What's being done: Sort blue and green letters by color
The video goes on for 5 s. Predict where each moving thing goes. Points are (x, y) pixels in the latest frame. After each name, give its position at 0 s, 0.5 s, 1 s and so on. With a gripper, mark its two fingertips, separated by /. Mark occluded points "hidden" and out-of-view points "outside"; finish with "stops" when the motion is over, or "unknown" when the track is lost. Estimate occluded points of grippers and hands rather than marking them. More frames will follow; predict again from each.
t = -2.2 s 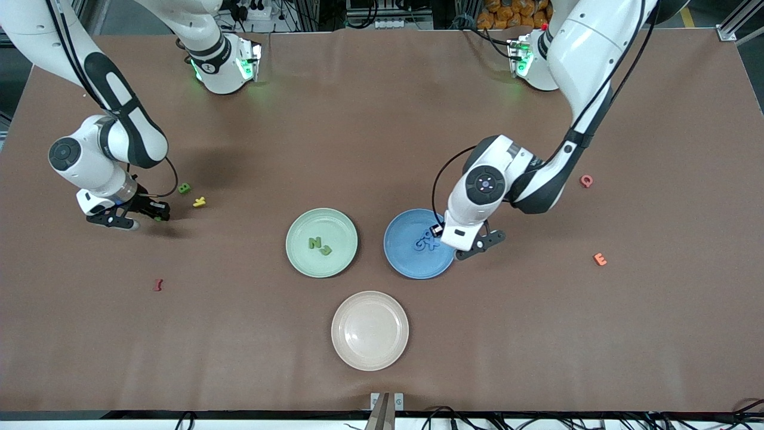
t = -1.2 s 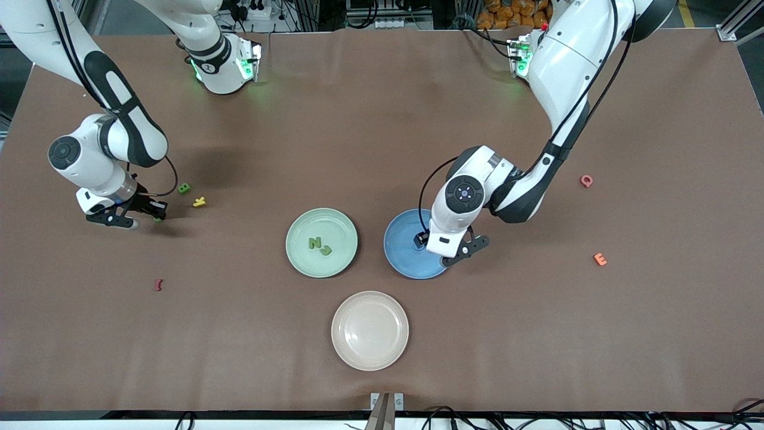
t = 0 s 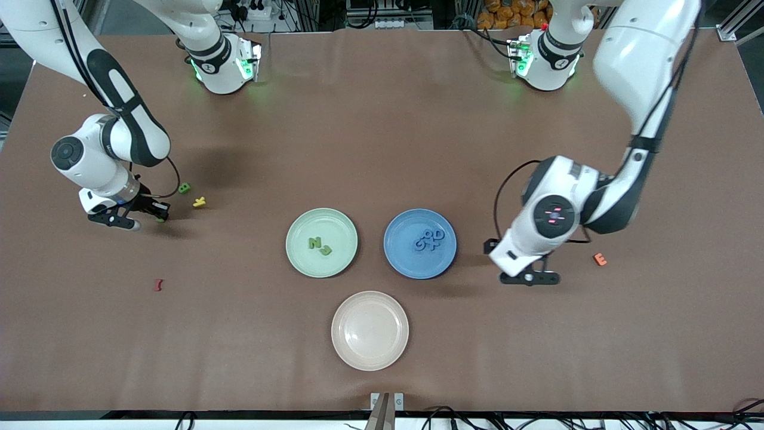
green letter L: (159, 216) (177, 214) (231, 215) (273, 222) (298, 235) (302, 240) stops
left gripper: (158, 220)/(165, 215) (174, 217)/(181, 211) (229, 219)/(236, 213) (271, 225)/(278, 219) (296, 239)/(303, 233) (299, 244)/(308, 238) (290, 248)/(300, 239) (265, 246)/(275, 238) (208, 227)/(218, 218) (194, 208)/(202, 200) (184, 200)/(191, 191)
right gripper: (500, 250)/(513, 252) (580, 244)/(593, 248) (581, 225)/(594, 231) (604, 198)/(615, 206) (619, 177)/(629, 187) (638, 164)/(642, 177) (651, 146)/(655, 161) (652, 143)/(655, 158) (653, 151)/(657, 165) (659, 163)/(662, 177) (655, 165)/(658, 179)

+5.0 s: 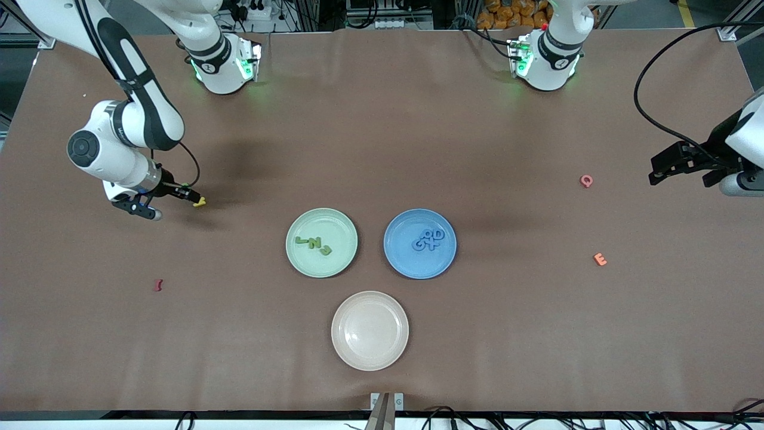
right gripper: (655, 165)/(658, 179) (654, 165)/(657, 179) (652, 165)/(655, 179) (655, 165)/(656, 179) (658, 165)/(659, 179) (661, 164)/(663, 179) (664, 166)/(666, 182) (662, 173)/(665, 188) (658, 179)/(661, 194) stops

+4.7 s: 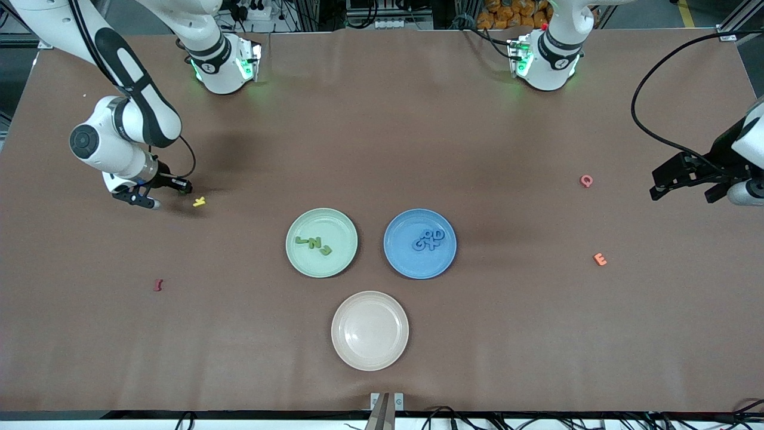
green letter B: (183, 188) (181, 188) (195, 194) (221, 202) (259, 216) (288, 232) (301, 244) (302, 248) stops
left gripper: (181, 191)/(186, 185) (180, 191)/(185, 185) (194, 197)/(199, 191) (219, 205)/(225, 199) (257, 218)/(263, 212) (285, 234)/(292, 228) (298, 246)/(305, 240) (299, 251)/(307, 244) (268, 257)/(277, 248) (194, 261)/(201, 251) (135, 256)/(140, 246)

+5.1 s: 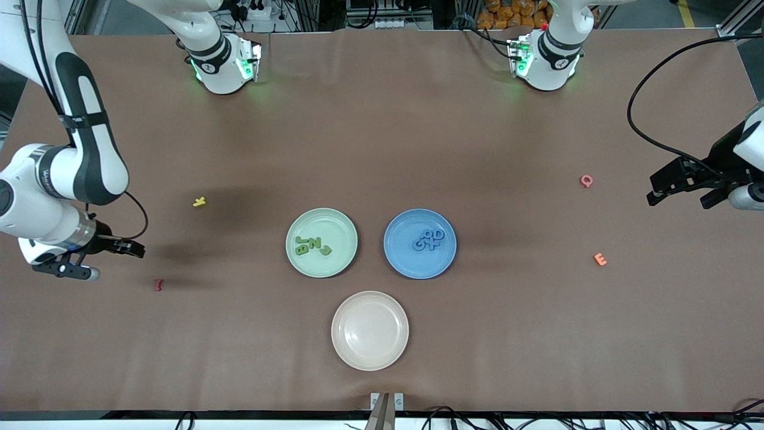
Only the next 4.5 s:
left gripper: (127, 254)/(131, 245) (119, 247)/(124, 238) (98, 215)/(102, 206) (82, 189)/(86, 179) (56, 163)/(61, 153) (39, 151)/(44, 140) (49, 159)/(54, 148) (50, 150)/(56, 139) (51, 138)/(57, 128) (51, 129)/(57, 118)

